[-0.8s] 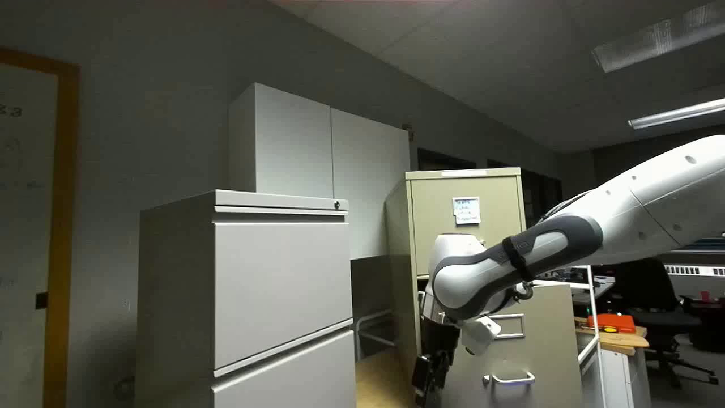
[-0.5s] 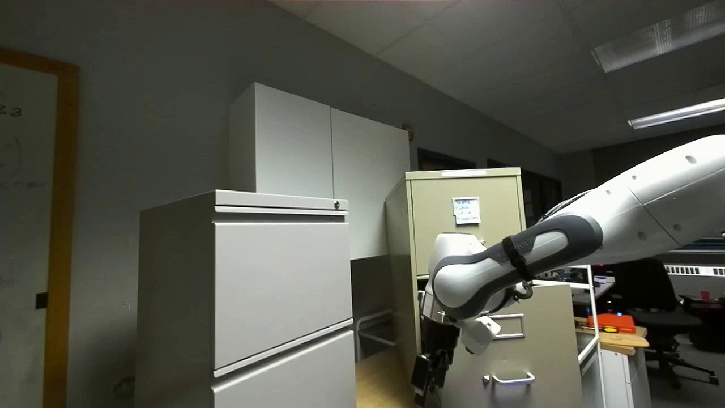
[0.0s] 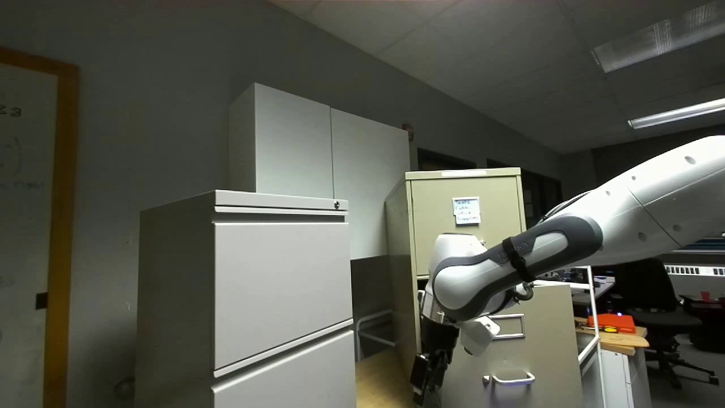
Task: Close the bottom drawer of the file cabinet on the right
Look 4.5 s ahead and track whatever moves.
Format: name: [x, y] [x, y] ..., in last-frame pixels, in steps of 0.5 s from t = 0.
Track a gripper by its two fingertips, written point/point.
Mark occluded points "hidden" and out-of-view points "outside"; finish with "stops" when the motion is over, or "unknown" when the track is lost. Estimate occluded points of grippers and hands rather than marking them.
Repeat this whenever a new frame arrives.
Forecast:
beige file cabinet drawer: [503, 356] [503, 356] [503, 356] [501, 354] [489, 340] [482, 332] [481, 331] stops
gripper: [437, 385]/[420, 402] [433, 385]/[422, 393] [451, 383]/[451, 384] [463, 367]/[462, 367] [451, 355]/[451, 355] [444, 345]/[444, 345] [443, 343]/[442, 343] [442, 341]/[442, 340] stops

